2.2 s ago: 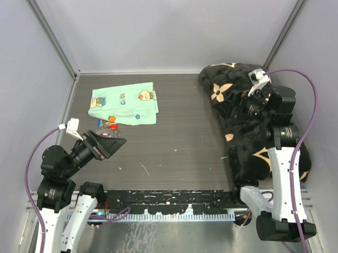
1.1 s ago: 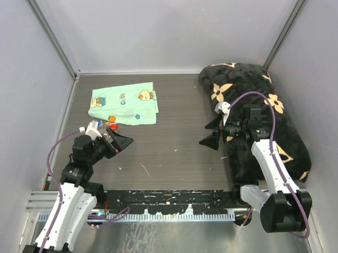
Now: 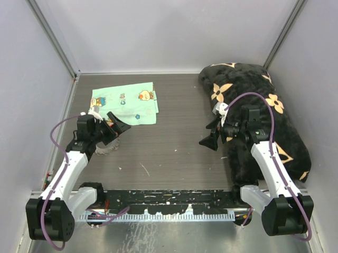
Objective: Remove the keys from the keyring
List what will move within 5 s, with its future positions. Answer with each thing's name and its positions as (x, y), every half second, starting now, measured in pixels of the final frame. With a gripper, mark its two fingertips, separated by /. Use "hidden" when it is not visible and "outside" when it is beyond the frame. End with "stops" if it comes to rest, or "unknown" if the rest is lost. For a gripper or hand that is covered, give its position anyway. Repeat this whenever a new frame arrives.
large metal keyring with tagged keys: (104, 140) (104, 140) (104, 140) (104, 140) (104, 140) (107, 141) (114, 142) (121, 143) (142, 143) (165, 143) (172, 142)
robot's left gripper: (118, 136)/(129, 126) (109, 125)/(123, 119) (111, 131)/(118, 128) (112, 133)/(117, 131) (114, 131)/(119, 130) (115, 132)/(119, 131) (118, 132)/(118, 132) (125, 128)/(125, 128) (147, 126)/(148, 126) (169, 127)/(169, 126) (176, 125)/(176, 125)
robot's right gripper: (200, 142)/(206, 127) (200, 142)/(206, 128) (198, 144)/(204, 129) (197, 144)/(203, 130) (197, 145)/(202, 130) (196, 145)/(202, 130) (196, 145)/(202, 130) (195, 146)/(201, 132) (186, 147)/(192, 136) (179, 144)/(187, 138) (178, 140)/(181, 139)

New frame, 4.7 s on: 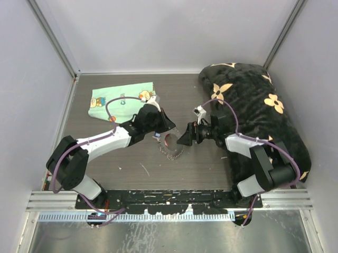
large metal keyring with tagged keys: (171, 143) (173, 141) (174, 143) (175, 144) (175, 146) (176, 147) (177, 149) (178, 150) (179, 152) (180, 153) (181, 155)
robot's left gripper: (174, 125)/(175, 125) (176, 124)/(177, 124) (151, 121)/(165, 119) (102, 131)/(122, 130) (103, 133)/(120, 132) (99, 127)/(117, 126) (102, 130)/(119, 130) (104, 122)/(121, 123) stops
robot's right gripper: (178, 142)/(185, 138) (179, 139)/(179, 139) (185, 136)/(185, 135) (188, 135)/(189, 134) (192, 135)/(192, 134) (194, 133)/(195, 132) (195, 133)/(195, 132) (195, 133)/(196, 132) (200, 131)/(200, 130) stops

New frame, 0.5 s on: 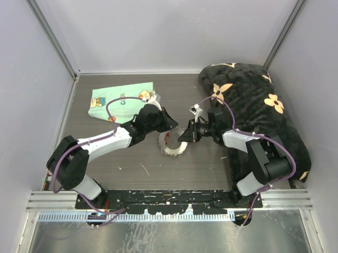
large metal keyring with tagged keys: (173, 141) (174, 143) (175, 144) (175, 146) (176, 147) (177, 149) (178, 150) (179, 152) (180, 153) (181, 155) (182, 157)
robot's left gripper: (176, 124)/(177, 124) (151, 121)/(165, 119) (102, 131)/(122, 130) (103, 133)/(120, 132) (99, 127)/(117, 126) (102, 130)/(119, 130) (104, 122)/(121, 123) stops
robot's right gripper: (179, 139)/(179, 139) (185, 136)/(185, 135) (188, 135)/(189, 134) (192, 135)/(192, 134) (194, 133)/(195, 132) (195, 133)/(195, 132) (195, 133)/(196, 132) (200, 131)/(200, 130) stops

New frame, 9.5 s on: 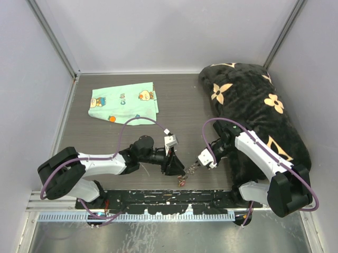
robot's left gripper: (184, 168)/(185, 173) (186, 170)/(187, 173) (187, 172)/(187, 172) (182, 168)/(182, 168) (177, 162)/(178, 163) (167, 155)/(172, 169) (165, 155)/(170, 173) (181, 159)/(181, 167) (180, 164)/(180, 171) (181, 163)/(181, 169) (181, 165)/(181, 169)

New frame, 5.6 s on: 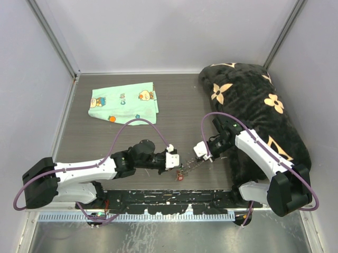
large metal keyring with tagged keys: (190, 166) (190, 165) (190, 164) (189, 163) (189, 162) (189, 161) (188, 160) (188, 159) (188, 158) stops
robot's left gripper: (182, 165)/(182, 166) (181, 164)/(181, 165) (180, 162)/(180, 163) (180, 162)/(180, 163) (180, 161)/(180, 162) (178, 163)/(178, 163) (171, 154)/(171, 155) (172, 144)/(172, 144) (173, 144)/(174, 143) (177, 144)/(178, 144) (180, 144)/(181, 144)
robot's right gripper: (197, 161)/(196, 159) (196, 160)/(195, 158) (196, 159)/(195, 158) (196, 159)/(195, 157) (196, 159)/(195, 156) (195, 156)/(193, 148) (195, 155)/(192, 143) (191, 153)/(190, 140) (188, 149)/(188, 137) (185, 150)/(185, 138) (183, 150)/(183, 143)

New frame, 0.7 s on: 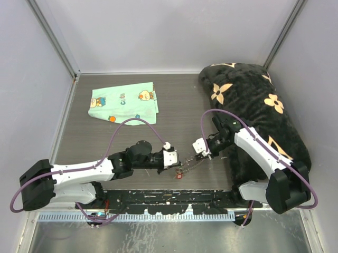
large metal keyring with tagged keys: (190, 164) (190, 164) (189, 163) (189, 162) (189, 161) (188, 160) (188, 159) (187, 158) (187, 157) stops
robot's left gripper: (180, 163)/(181, 164) (180, 162)/(180, 163) (180, 162)/(180, 163) (179, 162)/(180, 163) (176, 161)/(176, 162) (169, 152)/(170, 152) (173, 142)/(173, 142) (175, 143)/(176, 143) (178, 144)/(179, 144) (180, 144)/(181, 144) (182, 143)/(183, 143)
robot's right gripper: (196, 159)/(195, 158) (196, 159)/(195, 157) (196, 159)/(195, 157) (195, 157)/(193, 153) (195, 155)/(193, 145) (194, 156)/(191, 143) (190, 151)/(189, 138) (186, 150)/(186, 137) (184, 150)/(184, 140) (183, 151)/(182, 144) (182, 150)/(182, 146)

